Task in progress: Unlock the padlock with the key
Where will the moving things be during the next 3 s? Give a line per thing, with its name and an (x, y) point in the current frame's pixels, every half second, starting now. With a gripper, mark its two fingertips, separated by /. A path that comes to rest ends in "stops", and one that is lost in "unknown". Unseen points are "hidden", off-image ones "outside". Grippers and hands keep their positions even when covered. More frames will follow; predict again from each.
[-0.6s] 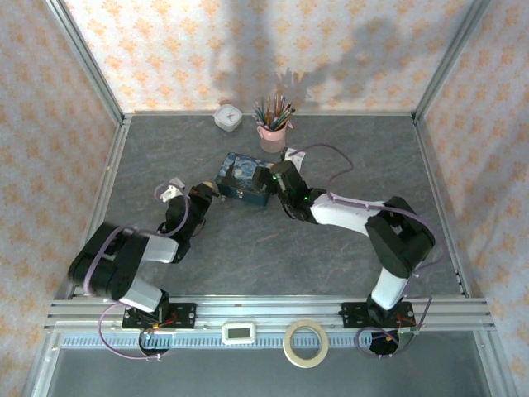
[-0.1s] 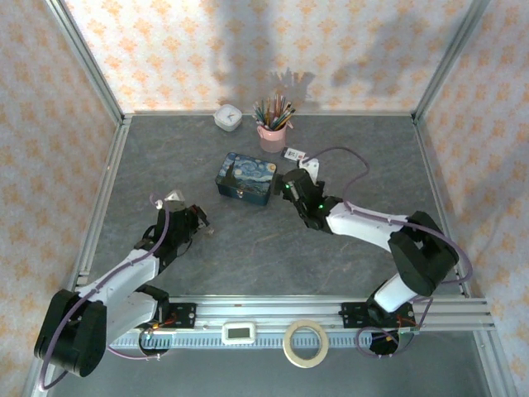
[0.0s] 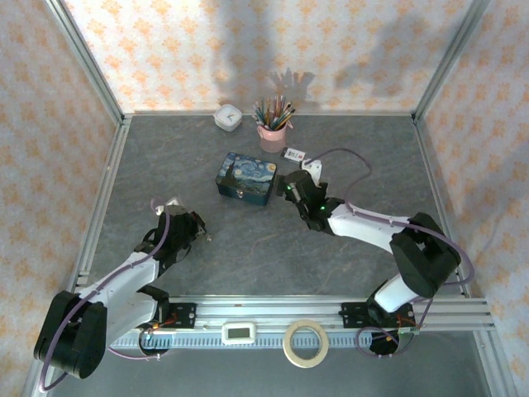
robot's left gripper: (200, 219)/(200, 219) (190, 229)/(201, 222) (163, 210)/(186, 195) (139, 193)/(166, 180) (147, 196)/(176, 188) (146, 189)/(175, 181) (146, 188)/(175, 180)
robot's right gripper: (283, 178)/(312, 183) (300, 178)/(328, 185) (349, 171)/(377, 182) (362, 178)/(390, 188) (368, 181)/(395, 192) stops

